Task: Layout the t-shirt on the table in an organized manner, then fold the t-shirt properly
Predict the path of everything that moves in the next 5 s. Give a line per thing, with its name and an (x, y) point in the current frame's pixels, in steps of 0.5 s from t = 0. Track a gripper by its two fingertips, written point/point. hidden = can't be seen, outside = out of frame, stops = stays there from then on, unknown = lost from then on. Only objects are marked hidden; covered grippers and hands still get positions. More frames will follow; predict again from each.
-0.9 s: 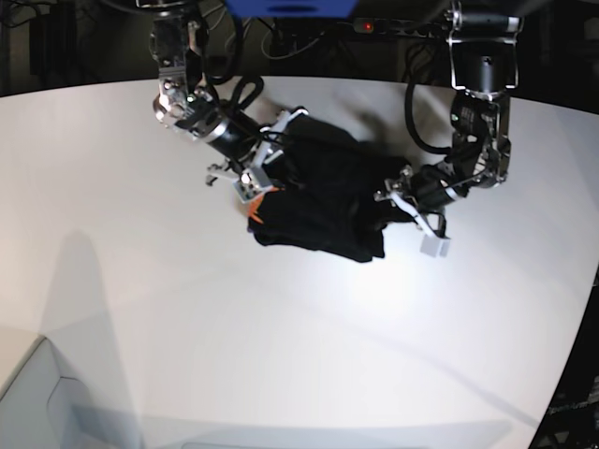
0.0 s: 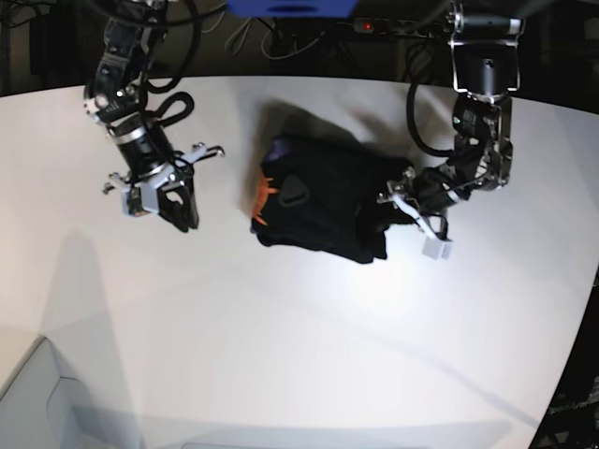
black t-shirt with orange print: (328, 198) (333, 203) (333, 203) (308, 209) (281, 215) (265, 209) (250, 204) (245, 206) (252, 218) (260, 229) (260, 236)
robot's left gripper: (373, 224)/(367, 224) (377, 228)/(372, 229) (378, 228)/(372, 228) (378, 240)/(373, 240) (305, 264)/(299, 261) (234, 244)/(231, 235) (236, 239)/(236, 230) (236, 237)/(237, 225) (238, 263)/(241, 230) (251, 325)/(246, 290) (235, 305)/(239, 270)
robot's right gripper: (198, 228)/(192, 230) (310, 194)/(283, 213) (318, 191)/(287, 212) (262, 220)/(260, 221) (124, 211)/(122, 211) (69, 179)/(68, 178) (66, 175)/(64, 174) stops

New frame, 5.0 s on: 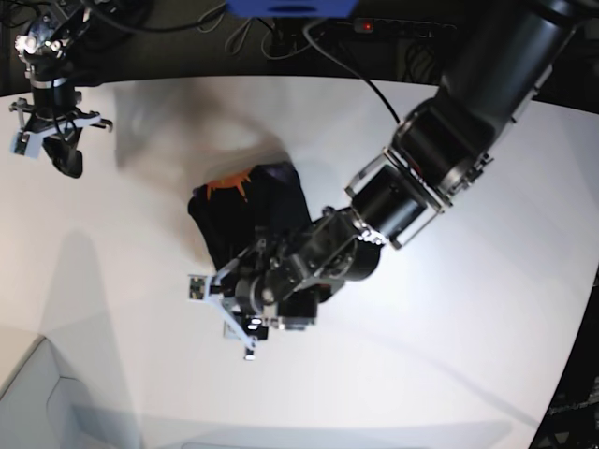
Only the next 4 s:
black t-shirt with orange print: (259, 236) (262, 236) (278, 240) (287, 246) stops
robot's left gripper: (231, 311)/(234, 275) (175, 269)/(180, 231) (227, 233)/(234, 199) (213, 269)/(213, 229) (393, 272)/(392, 271) (466, 106)/(466, 106) (479, 38)/(479, 38) (462, 31)/(461, 31) (413, 31)/(413, 31)
robot's right gripper: (67, 172)/(66, 172) (67, 173)/(65, 172) (67, 172)/(65, 171) (74, 177)/(72, 177) (34, 143)/(33, 142) (30, 47)/(28, 46) (68, 32)/(67, 31) (68, 18)/(67, 17) outside

